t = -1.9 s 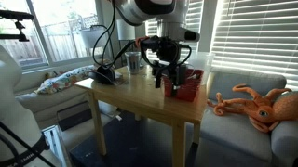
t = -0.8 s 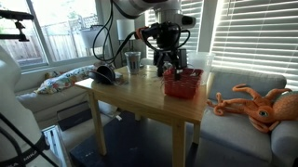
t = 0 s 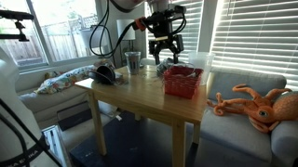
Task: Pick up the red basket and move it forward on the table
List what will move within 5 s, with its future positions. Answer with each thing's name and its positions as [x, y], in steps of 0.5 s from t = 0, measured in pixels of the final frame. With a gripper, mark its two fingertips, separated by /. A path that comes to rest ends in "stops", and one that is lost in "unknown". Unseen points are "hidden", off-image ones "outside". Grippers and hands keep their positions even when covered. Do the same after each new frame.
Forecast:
red woven basket: [183, 83] [183, 83] [182, 83] [182, 83] [176, 74] [168, 65] [164, 59] [162, 55] [161, 51] [157, 50] [151, 52]
gripper: [176, 64]/[159, 64] [177, 68]/[163, 68] [174, 74]/[167, 74] [170, 77]/[169, 77] [167, 69]/[166, 69] [159, 58]/[158, 58] [154, 53]/[153, 53] [155, 51]/[154, 51] [153, 50]/[152, 51] [148, 46]/[148, 47] [145, 51]/[144, 51]

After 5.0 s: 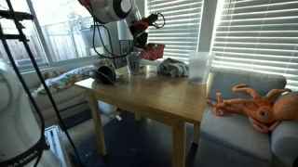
red woven basket: [151, 52] [151, 55] [151, 56] [151, 57] [153, 57] [152, 60] [150, 62] [147, 63] [145, 63] [144, 63] [142, 64]
clear printed cup: [133, 63] [133, 63] [133, 63] [132, 63] [133, 63] [133, 63] [133, 63] [131, 63] [130, 63] [127, 63] [123, 64]
gripper: [145, 51]/[144, 51] [145, 53]/[145, 54] [145, 55]/[145, 56] [146, 55]/[145, 56] [148, 55]/[148, 56] [149, 58]/[148, 59] [147, 61]/[147, 62] [143, 62]/[143, 62] [141, 62]/[141, 62] [139, 63]/[139, 63] [136, 63]/[136, 64]

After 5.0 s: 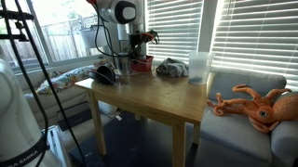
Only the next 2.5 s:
gripper: [136, 63]/[136, 64] [139, 65]/[138, 65] [141, 58]/[137, 62] [142, 42]/[133, 48] [136, 26]/[121, 33] [122, 25]/[105, 31]

